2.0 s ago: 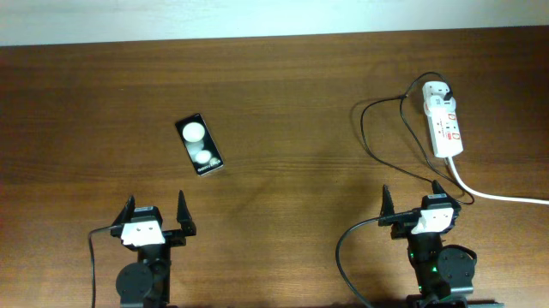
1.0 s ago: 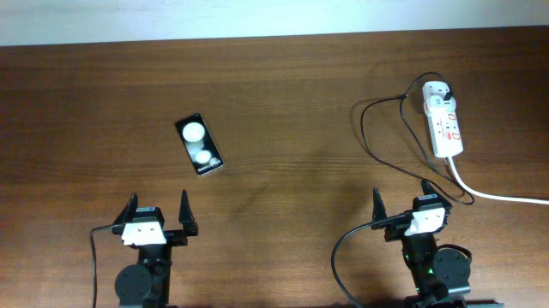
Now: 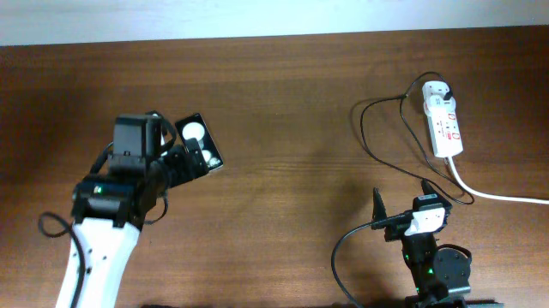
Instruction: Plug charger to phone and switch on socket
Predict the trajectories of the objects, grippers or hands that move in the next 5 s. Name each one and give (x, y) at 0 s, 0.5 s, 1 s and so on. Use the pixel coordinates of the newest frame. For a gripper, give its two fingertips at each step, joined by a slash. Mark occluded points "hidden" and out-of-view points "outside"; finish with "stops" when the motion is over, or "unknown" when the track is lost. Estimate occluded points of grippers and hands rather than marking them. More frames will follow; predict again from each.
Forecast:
black smartphone: (199, 144) (199, 144) (199, 144) (199, 144) (199, 148) (200, 153) (200, 153) (200, 153) (210, 151) (241, 145) (269, 140)
robot's left gripper: (154, 170)/(198, 154) (174, 147)/(209, 128) (179, 151)/(211, 136) (181, 151)/(213, 135) (185, 157)/(213, 145) (186, 163)/(217, 150) (186, 163)/(216, 148) (185, 160)/(213, 145) (195, 169)/(219, 156) (239, 154)/(260, 137) (264, 146)/(276, 121)

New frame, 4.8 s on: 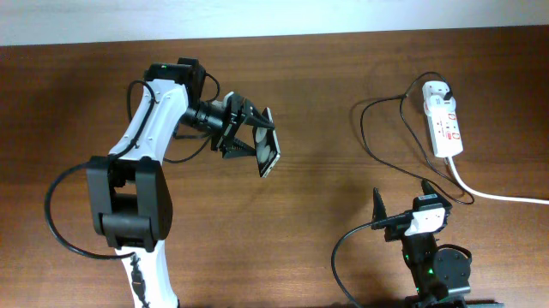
black smartphone: (267, 142) (272, 136) (273, 135) (273, 134) (270, 133) (284, 146) (290, 160) (263, 160) (260, 157) (257, 153) (247, 154)
robot's left gripper: (259, 150)/(273, 127) (266, 145)/(276, 120) (266, 144)/(276, 119) (266, 143)/(276, 118) (266, 143)/(276, 118) (221, 132)/(229, 112) (191, 197)/(200, 192) (191, 174)/(185, 157) (255, 159)/(255, 134) (260, 144)/(260, 138) (246, 146)/(246, 145)
robot's right gripper: (376, 189)/(422, 182) (376, 189)/(422, 182) (353, 203)/(375, 198) (274, 181)/(310, 169) (259, 144)/(272, 143) (310, 158)/(311, 158) (307, 171)/(307, 171) (277, 169)/(277, 169) (274, 162)/(274, 162) (262, 159)/(262, 160) (263, 171)/(271, 188)

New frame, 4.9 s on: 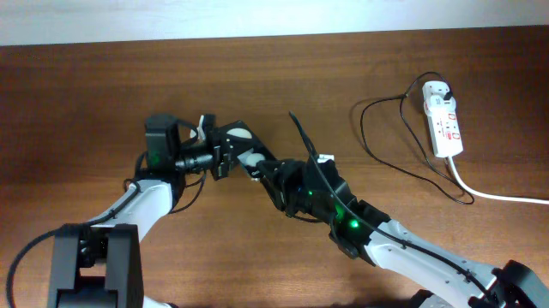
black smartphone: (250, 151) (230, 167) (227, 169) (227, 169) (227, 169) (227, 169) (228, 169) (240, 160) (252, 151) (258, 147) (254, 147)
black charger cable: (413, 141) (413, 141) (413, 141) (413, 143) (403, 156) (399, 163) (398, 163) (390, 170) (383, 178) (377, 181) (373, 182)
robot's left gripper: (255, 144)/(255, 143) (235, 164)/(235, 164) (235, 164)/(235, 164) (235, 164)/(235, 164) (235, 164)/(235, 164) (235, 164)/(235, 164) (235, 164)/(235, 164) (255, 147)/(255, 147) (277, 138)/(277, 138) (267, 142)/(267, 141) (267, 143)/(267, 143)
robot's right gripper: (260, 166)/(263, 180) (311, 181)/(340, 194) (353, 107)/(389, 118) (360, 115)/(367, 117) (330, 189)/(331, 189) (316, 142)/(345, 146) (330, 153)/(332, 154) (344, 179)/(344, 179) (288, 227)/(289, 227) (276, 215)/(276, 215) (272, 220)/(273, 220)

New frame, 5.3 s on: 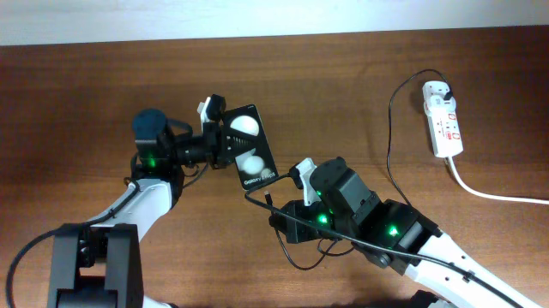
black smartphone: (250, 147) (252, 148) (253, 149) (253, 149) (253, 149) (253, 149) (253, 150) (252, 149) (259, 139) (301, 115) (298, 135)
black charger cable: (371, 182) (370, 182) (370, 181) (370, 181) (370, 181) (369, 181) (367, 179) (368, 179) (372, 175) (391, 166) (392, 173)
robot's left gripper: (261, 142)/(260, 142) (260, 143)/(260, 143) (264, 144)/(264, 144) (264, 145)/(264, 145) (264, 145)/(264, 145) (264, 143)/(264, 143) (264, 148)/(264, 148) (264, 146)/(264, 146) (265, 145)/(265, 144) (309, 118)/(309, 118) (300, 150)/(306, 149)
robot's right gripper: (272, 221)/(272, 221) (271, 220)/(271, 220) (270, 219)/(270, 219) (271, 219)/(271, 219) (270, 218)/(271, 218) (268, 216)/(268, 216) (262, 198)/(267, 196) (259, 215)/(272, 209) (264, 204)/(282, 195) (367, 238)/(398, 219) (368, 240)/(401, 221)

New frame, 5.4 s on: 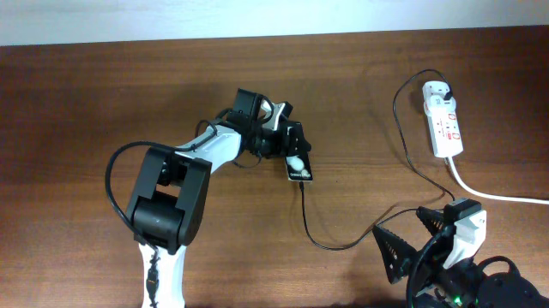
robot's left gripper: (295, 148)/(310, 147) (262, 137)/(287, 133) (146, 85)/(197, 99) (49, 288)/(130, 298) outside outside outside outside outside stops
robot's right gripper: (375, 227)/(416, 210) (373, 223)/(418, 205) (412, 172)/(412, 172) (467, 143)/(467, 143) (461, 113)/(461, 113) (453, 117)/(453, 117) (449, 116)/(449, 116) (446, 130)/(446, 130) (452, 110)/(452, 110) (451, 115)/(452, 115) (449, 116)/(449, 116)

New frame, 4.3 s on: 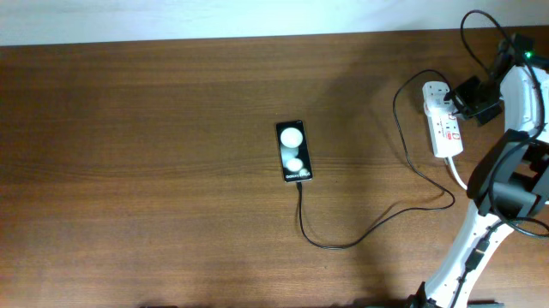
robot's left gripper: outside outside outside outside outside outside (132, 190)/(185, 196) (138, 194)/(185, 195) stops
robot's right gripper: (454, 113)/(454, 113) (451, 115)/(451, 115) (448, 117)/(448, 117) (460, 124)/(460, 124) (524, 75)/(524, 75) outside outside outside outside (510, 140)/outside (435, 177)/(493, 178)

